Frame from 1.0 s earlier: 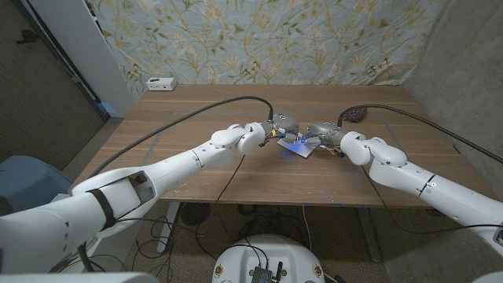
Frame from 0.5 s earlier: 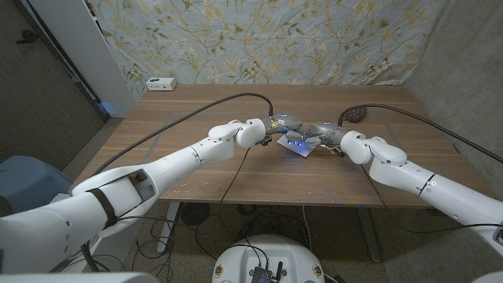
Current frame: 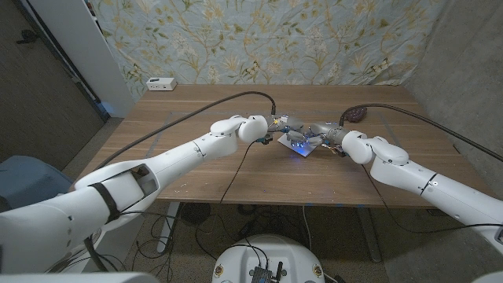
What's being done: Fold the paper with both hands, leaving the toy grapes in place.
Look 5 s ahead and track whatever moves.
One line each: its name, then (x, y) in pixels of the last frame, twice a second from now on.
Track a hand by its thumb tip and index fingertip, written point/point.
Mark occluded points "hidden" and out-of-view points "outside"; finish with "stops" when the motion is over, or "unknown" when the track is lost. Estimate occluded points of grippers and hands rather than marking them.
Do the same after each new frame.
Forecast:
left five-fingered robot hand: (303, 141)/(305, 137) (302, 144)/(305, 139) (302, 144)/(304, 139) (303, 139)/(305, 136) (304, 129)/(303, 131) (301, 119)/(302, 116) (298, 108)/(301, 100) (292, 99)/(296, 87) (281, 92)/(282, 78) (269, 88)/(268, 74) (262, 87)/(259, 73)
right five-fingered robot hand: (307, 141)/(303, 138) (307, 140)/(303, 138) (307, 140)/(303, 138) (310, 141)/(305, 139) (310, 143)/(305, 140) (308, 136)/(303, 131) (306, 128)/(302, 121) (305, 121)/(302, 112) (306, 114)/(304, 106) (308, 108)/(306, 101) (309, 105)/(308, 98)

